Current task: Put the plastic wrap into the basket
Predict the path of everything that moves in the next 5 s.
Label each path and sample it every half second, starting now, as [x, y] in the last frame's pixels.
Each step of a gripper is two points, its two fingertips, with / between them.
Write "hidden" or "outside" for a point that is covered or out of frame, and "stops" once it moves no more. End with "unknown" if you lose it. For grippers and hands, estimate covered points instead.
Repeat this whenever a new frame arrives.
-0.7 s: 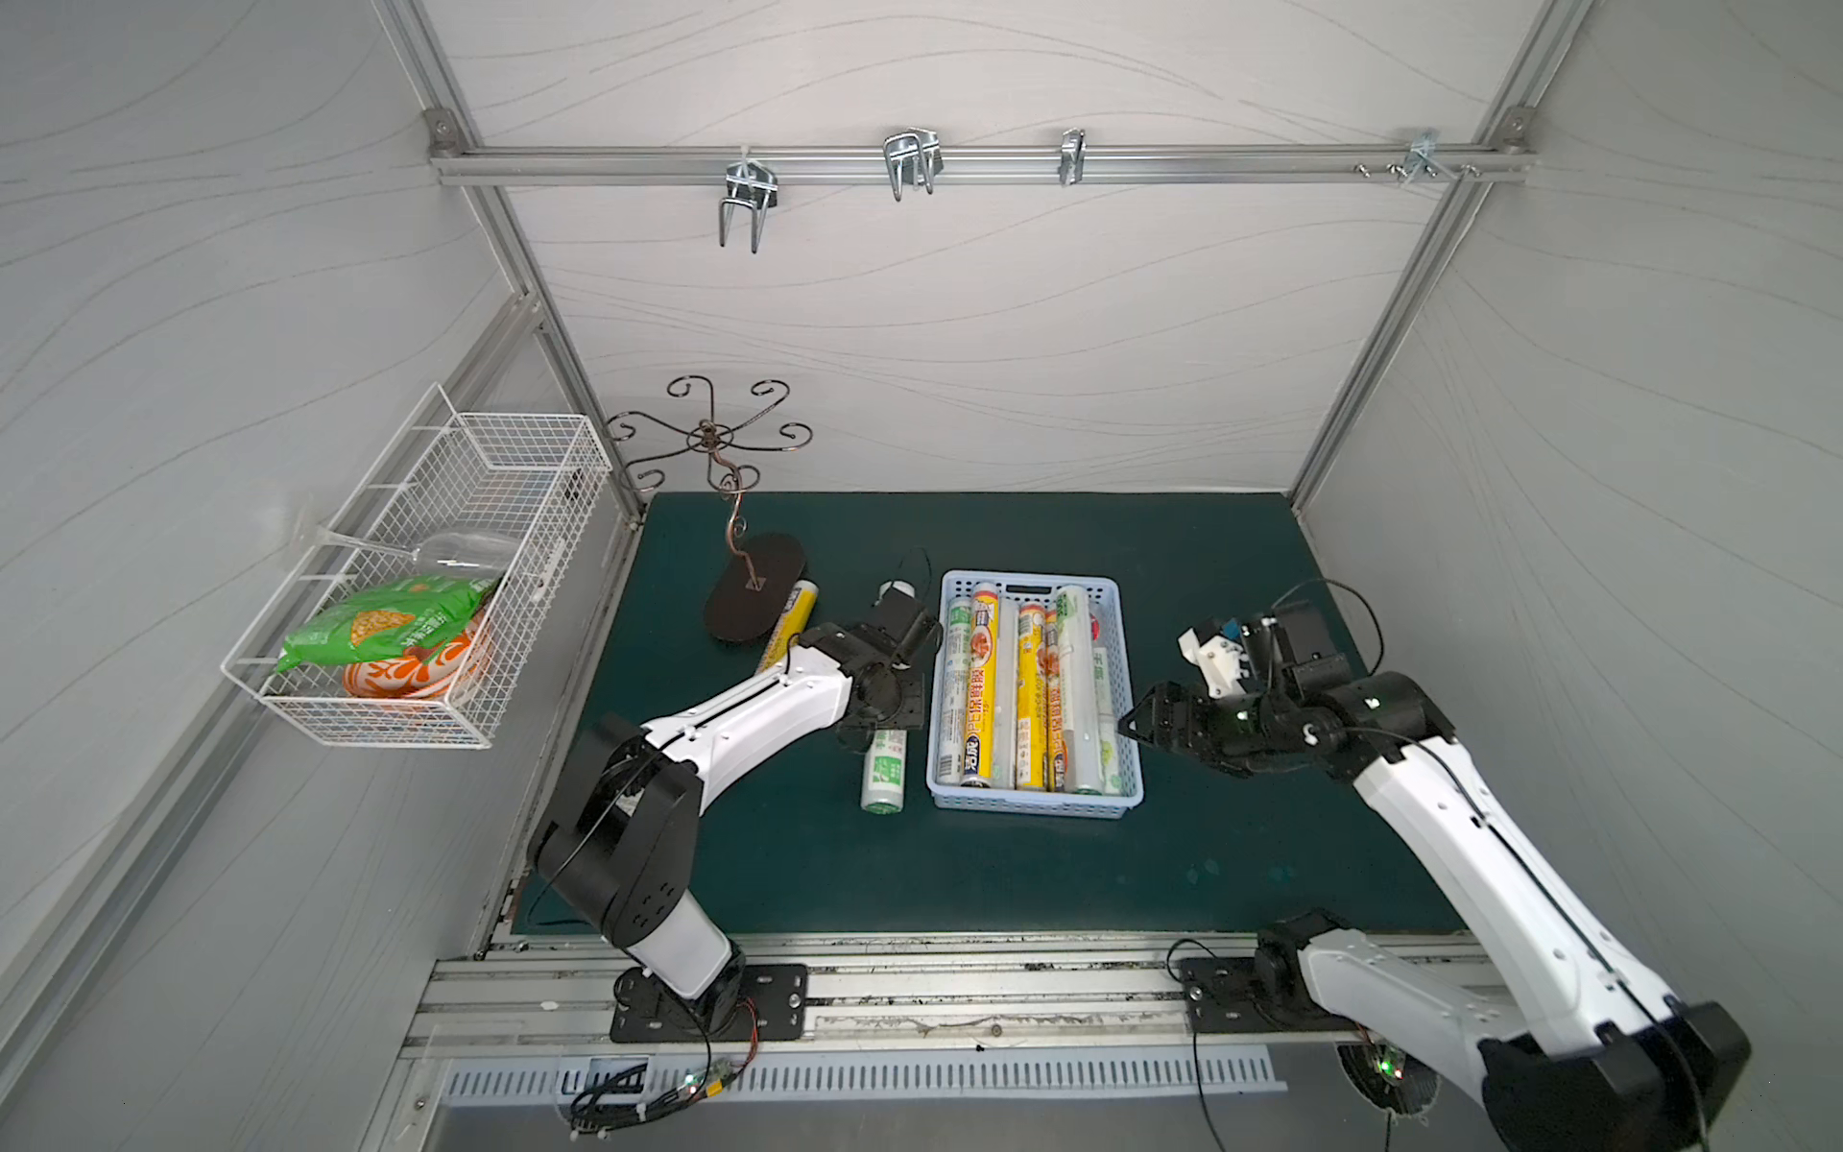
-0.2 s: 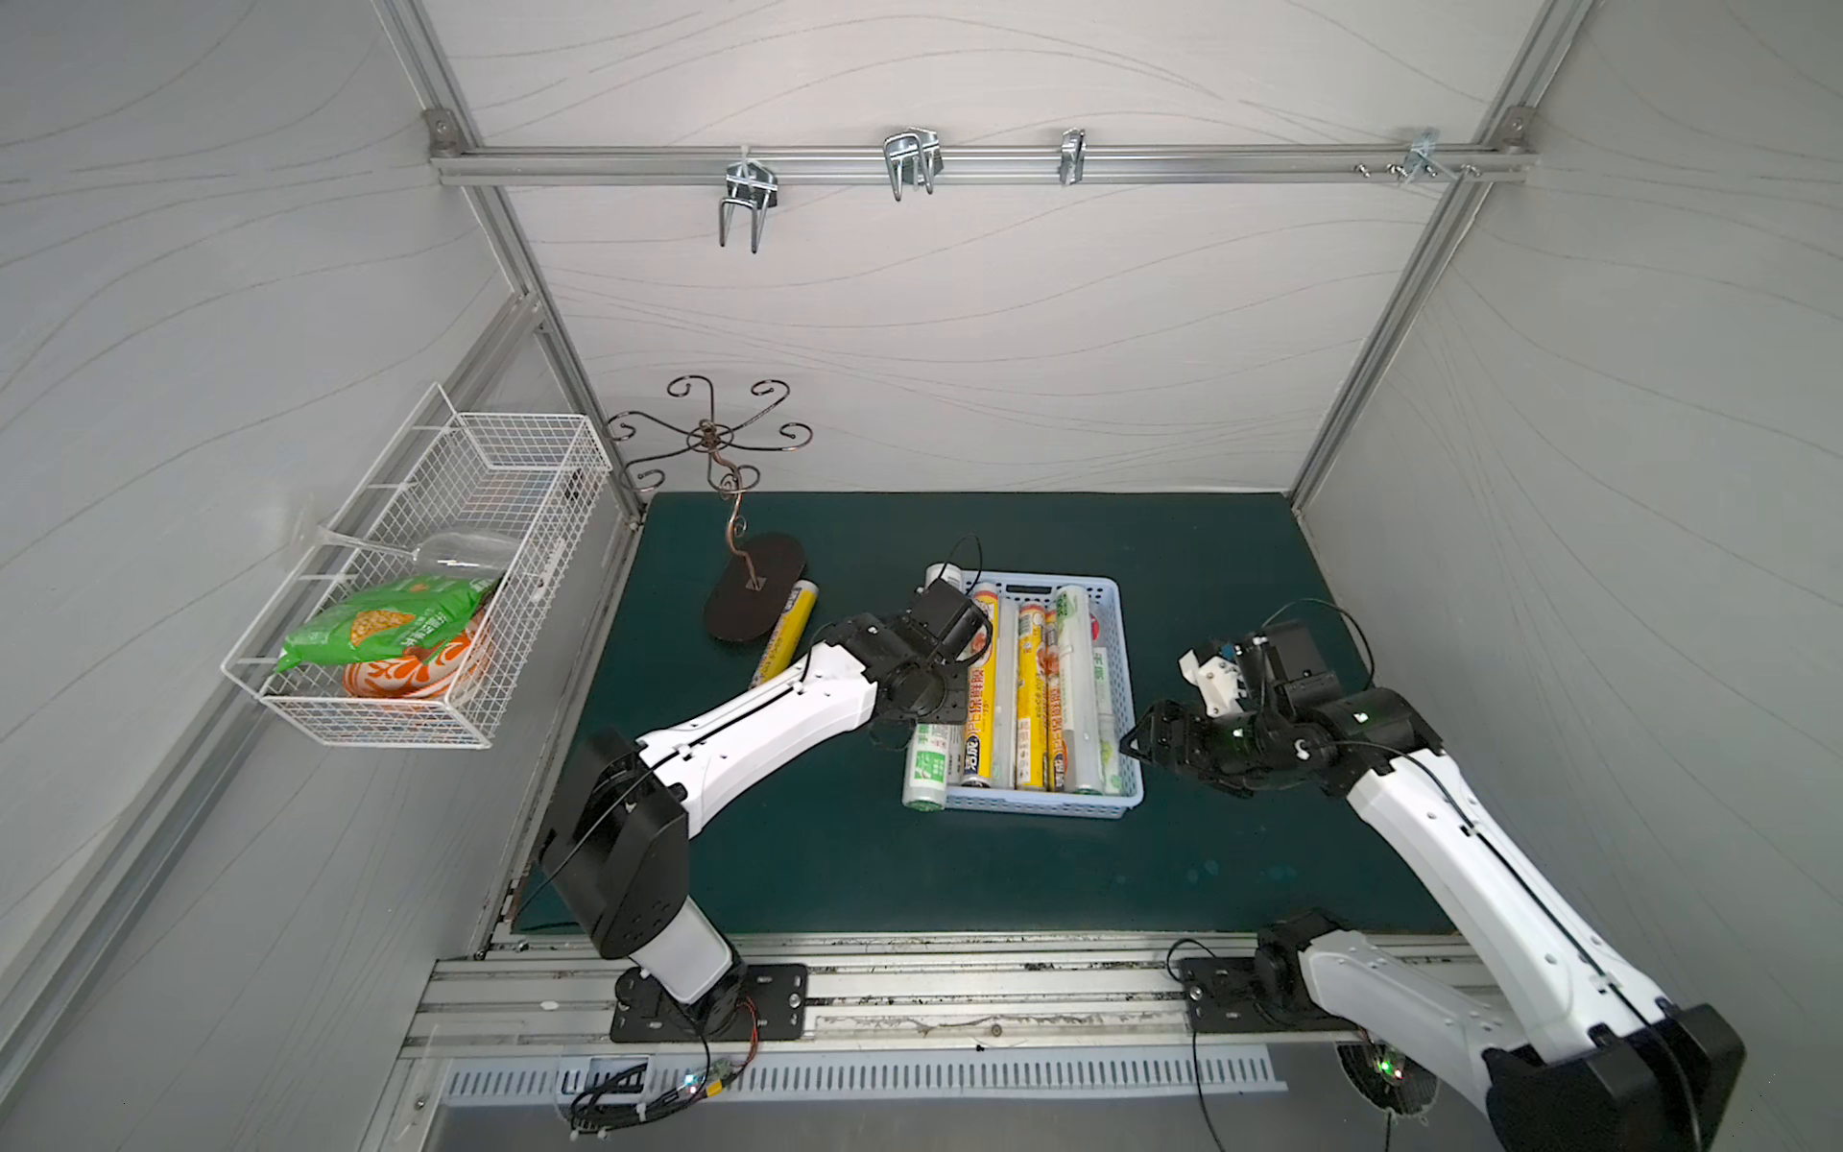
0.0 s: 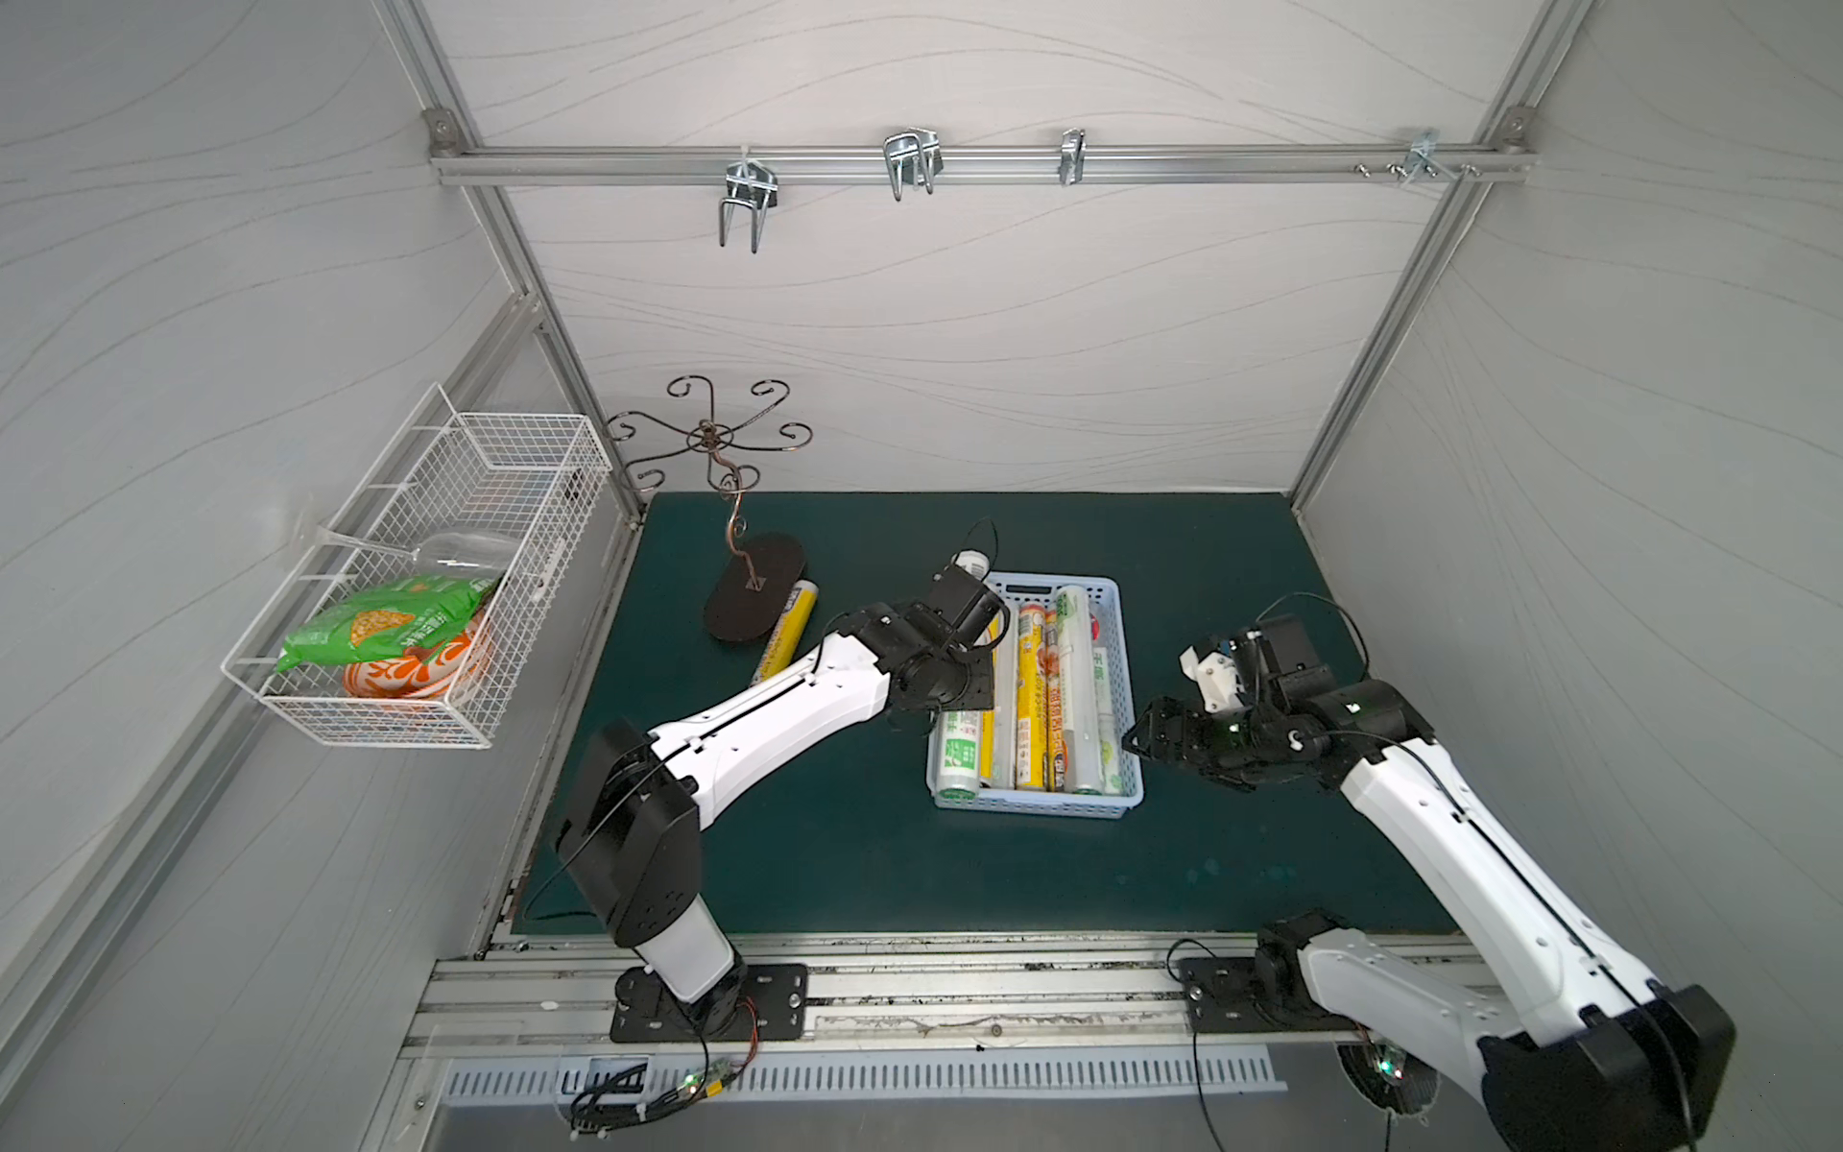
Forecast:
white and green plastic wrap roll: [965, 671] [1010, 677] [1032, 682] stops
robot's left gripper: [949, 690]/[988, 688] [1007, 684]/[1044, 680] [1023, 698]/[1059, 695] [1028, 689]/[1073, 684] [1029, 689]/[1072, 684] [982, 632]/[1038, 637] [844, 606]/[913, 608] [751, 666]/[819, 653] [732, 696]/[797, 678] [752, 701]/[812, 684] [784, 695]/[826, 683]

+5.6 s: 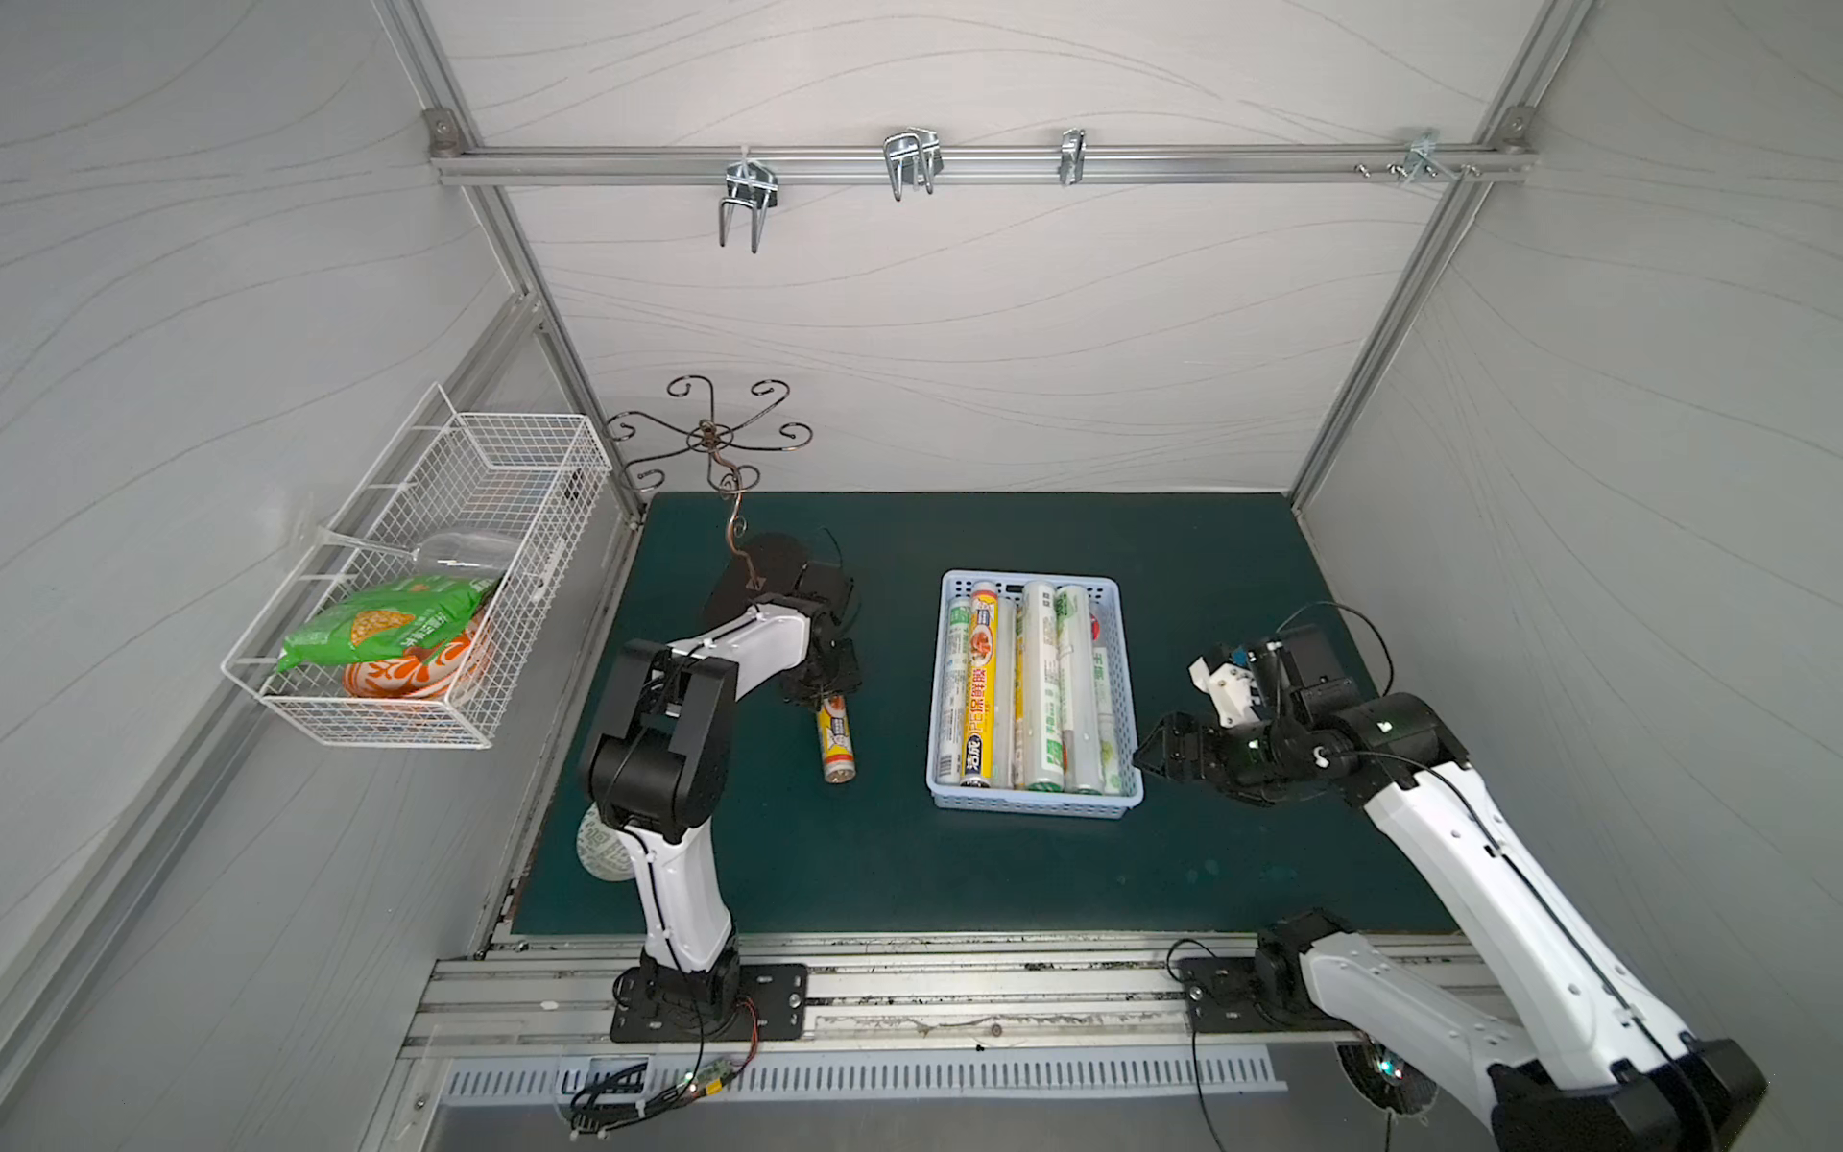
yellow plastic wrap roll: [824, 674] [878, 669] [973, 671] [1005, 674] stops
robot's left gripper: [818, 694]/[847, 687] [868, 683]/[899, 677] [963, 680]/[995, 677] [993, 683]/[1025, 681] [1000, 689]/[1030, 687] [998, 685]/[1031, 684] [1002, 677]/[1023, 677] [1001, 675]/[1026, 676] [844, 609]/[911, 603] [694, 686]/[767, 667] [670, 685]/[740, 661]
robot's right gripper: [1135, 760]/[1193, 777] [1135, 775]/[1192, 796] [1130, 773]/[1186, 794] [1129, 771]/[1185, 792] [1128, 770]/[1183, 791] [1126, 767]/[1182, 788] [1123, 752]/[1180, 773] [1122, 740]/[1179, 759] [1166, 655]/[1236, 675] [1181, 663]/[1251, 672] [1162, 659]/[1225, 659]

